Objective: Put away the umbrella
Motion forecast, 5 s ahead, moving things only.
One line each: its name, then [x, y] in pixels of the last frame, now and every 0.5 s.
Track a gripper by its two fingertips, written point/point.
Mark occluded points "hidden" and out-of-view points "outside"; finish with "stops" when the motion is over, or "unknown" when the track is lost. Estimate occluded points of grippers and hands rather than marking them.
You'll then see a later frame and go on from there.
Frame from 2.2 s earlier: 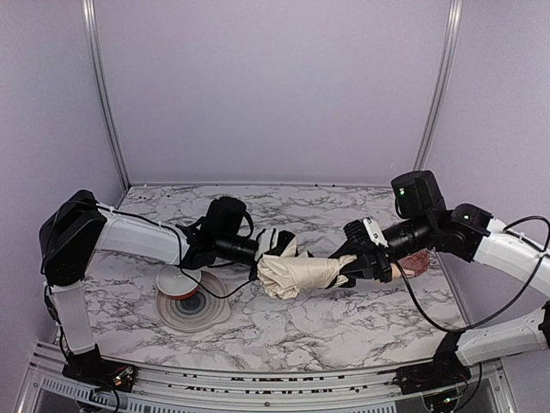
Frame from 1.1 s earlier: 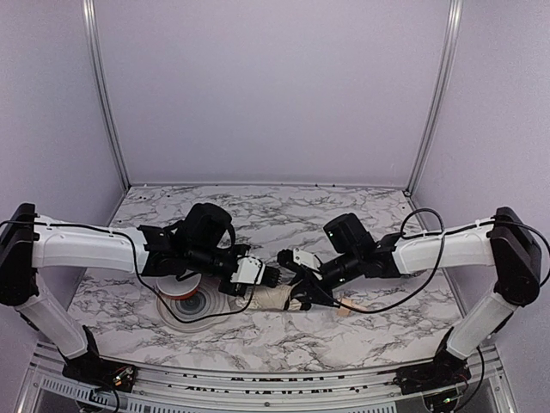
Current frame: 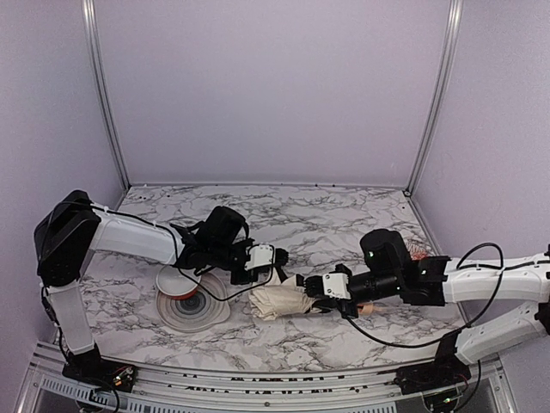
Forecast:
beige folding umbrella: [302, 301] [292, 317] [290, 312] [284, 309] [284, 308] [284, 311] [284, 309] [284, 312] [285, 308] [297, 277] [295, 260]
robot's left gripper: [269, 268]/[269, 269] [268, 271]/[268, 271] [267, 291]/[267, 291] [272, 305]/[272, 305] [281, 306]/[281, 306] [273, 323]/[273, 323] [272, 326]/[272, 326] [272, 327]/[272, 327] [271, 315]/[268, 331] [261, 297]/[259, 323] [259, 267]/[266, 292]
robot's right gripper: [304, 307]/[303, 299] [294, 325]/[292, 318] [288, 313]/[287, 307] [286, 309]/[286, 304] [287, 305]/[289, 300] [290, 314]/[294, 297] [280, 290]/[289, 272] [274, 319]/[284, 299] [279, 313]/[282, 307] [288, 290]/[292, 284] [287, 261]/[289, 251]

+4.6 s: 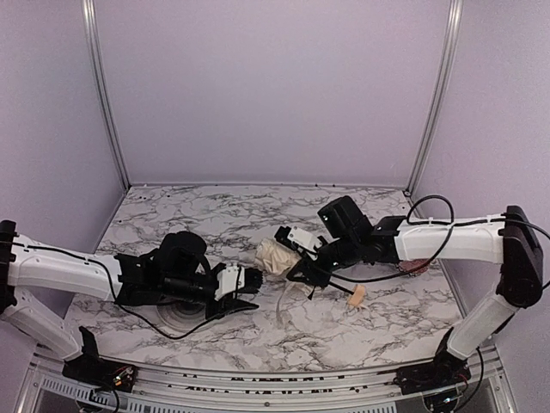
beige folding umbrella: [301, 268] [292, 256] [293, 252] [295, 237] [297, 229] [296, 242] [292, 274] [282, 306] [279, 323] [278, 331] [277, 334]
robot's left gripper: [256, 293]/[257, 307] [268, 269]/[272, 295] [281, 275]/[279, 299] [279, 288]/[278, 297] [276, 284]/[270, 313] [278, 295]/[278, 295] [278, 258]/[278, 258] [268, 270]/[268, 270] [264, 302]/[264, 302] stops
robot's right gripper: [289, 277]/[292, 269] [282, 267]/[283, 256] [284, 265]/[285, 254] [288, 239]/[288, 226] [290, 241]/[290, 228] [291, 242]/[291, 229] [287, 289]/[284, 275] [270, 317]/[269, 306] [263, 327]/[262, 316] [264, 335]/[262, 305] [273, 355]/[268, 317]

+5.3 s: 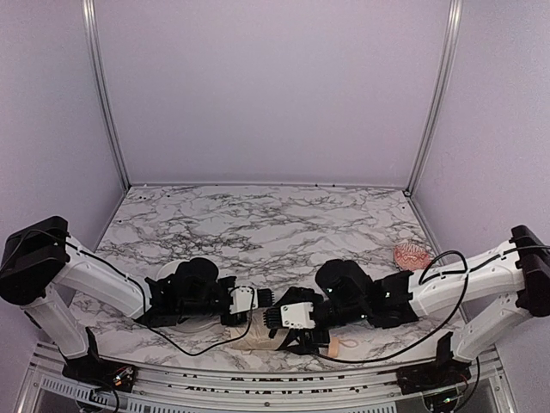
beige folding umbrella: [278, 336] [278, 336] [278, 336] [278, 336] [276, 334] [277, 327] [286, 323] [291, 318] [294, 306] [297, 292] [298, 302]
robot's left gripper: [265, 298]/[265, 299] [265, 297]/[265, 297] [265, 297]/[265, 297] [259, 272]/[264, 303] [247, 268]/[250, 307] [245, 311]/[245, 350] [255, 313]/[254, 342] [261, 324]/[261, 331] [261, 313]/[261, 321] [264, 302]/[265, 306] [261, 308]/[262, 310]
robot's right gripper: [280, 348]/[275, 307] [284, 301]/[288, 282] [265, 310]/[266, 300] [265, 310]/[265, 310] [265, 307]/[265, 307] [267, 298]/[267, 298] [267, 298]/[267, 298] [266, 286]/[266, 286] [275, 263]/[276, 263] [276, 272]/[276, 272] [278, 299]/[278, 299]

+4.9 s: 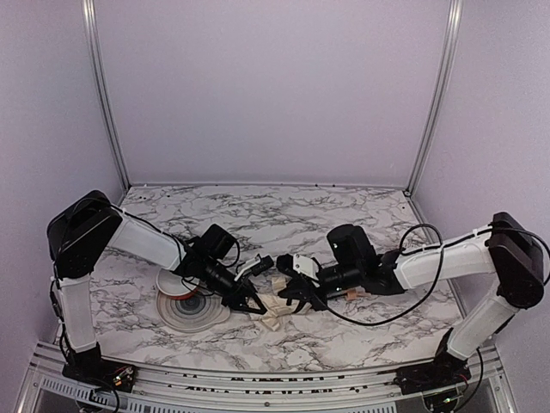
beige folding umbrella: [299, 300] [291, 308] [281, 286] [292, 311] [297, 326] [295, 328] [294, 327] [294, 322] [295, 317] [299, 298] [298, 296]
robot's left gripper: [262, 307]/[263, 310] [256, 306]/[257, 308] [251, 291]/[252, 293] [265, 315]/[265, 320] [261, 324]/[260, 331] [260, 326]/[259, 333] [260, 326]/[259, 333] [260, 326]/[259, 333] [260, 321]/[259, 328] [263, 304]/[264, 309] [265, 300]/[266, 303]
robot's right gripper: [278, 296]/[278, 295] [274, 323]/[274, 321] [278, 332]/[277, 329] [315, 223]/[342, 191] [307, 264]/[325, 252] [291, 304]/[307, 289] [284, 297]/[292, 287] [284, 293]/[284, 293] [291, 265]/[291, 265] [286, 254]/[286, 254] [285, 286]/[285, 286]

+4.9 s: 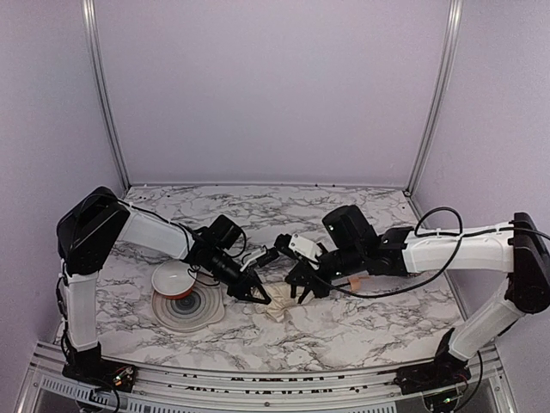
beige folding umbrella: [299, 294] [295, 301] [294, 306] [294, 309] [294, 306] [294, 304] [294, 303] [295, 300] [300, 294] [304, 289] [323, 192]
robot's left gripper: [266, 300]/[266, 302] [264, 304]/[265, 305] [264, 304]/[265, 306] [263, 304]/[264, 305] [262, 303]/[263, 305] [262, 301]/[262, 302] [262, 301]/[262, 302] [261, 300]/[262, 301] [255, 289]/[260, 297] [242, 251]/[254, 263] [220, 210]/[237, 224]
robot's right gripper: [285, 281]/[285, 281] [282, 311]/[282, 311] [280, 318]/[280, 318] [283, 319]/[283, 318] [288, 321]/[288, 315] [282, 342]/[280, 309] [286, 318]/[288, 280] [285, 306]/[284, 280] [285, 301]/[285, 284] [291, 290]/[295, 275] [311, 190]/[323, 182]

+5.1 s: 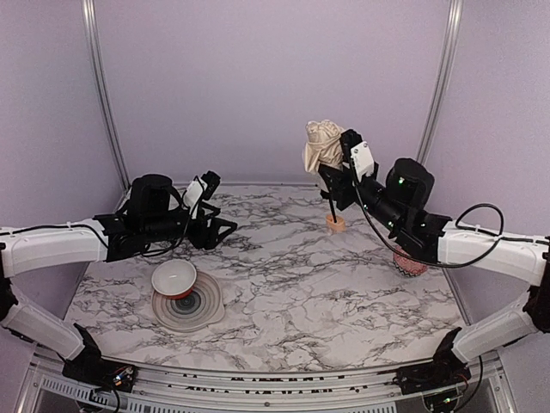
beige folding umbrella: [327, 167] [310, 217] [297, 228] [305, 219] [322, 242] [328, 257] [329, 257] [328, 258] [316, 260] [310, 261] [311, 262]
robot's left gripper: [218, 211]/[235, 226] [219, 218]/[236, 232] [223, 223]/[240, 237] [219, 221]/[237, 234] [219, 222]/[236, 236] [218, 228]/[235, 242] [220, 236]/[236, 250] [240, 251]/[255, 264] [263, 264]/[276, 275] [280, 259]/[288, 265] [293, 274]/[299, 281]
robot's right gripper: [317, 167]/[329, 159] [301, 219]/[310, 210] [296, 271]/[303, 262] [305, 191]/[317, 184] [326, 245]/[331, 235] [310, 270]/[326, 242] [320, 239]/[341, 226] [346, 261]/[352, 259] [325, 274]/[332, 272] [334, 259]/[341, 257] [323, 254]/[330, 252]

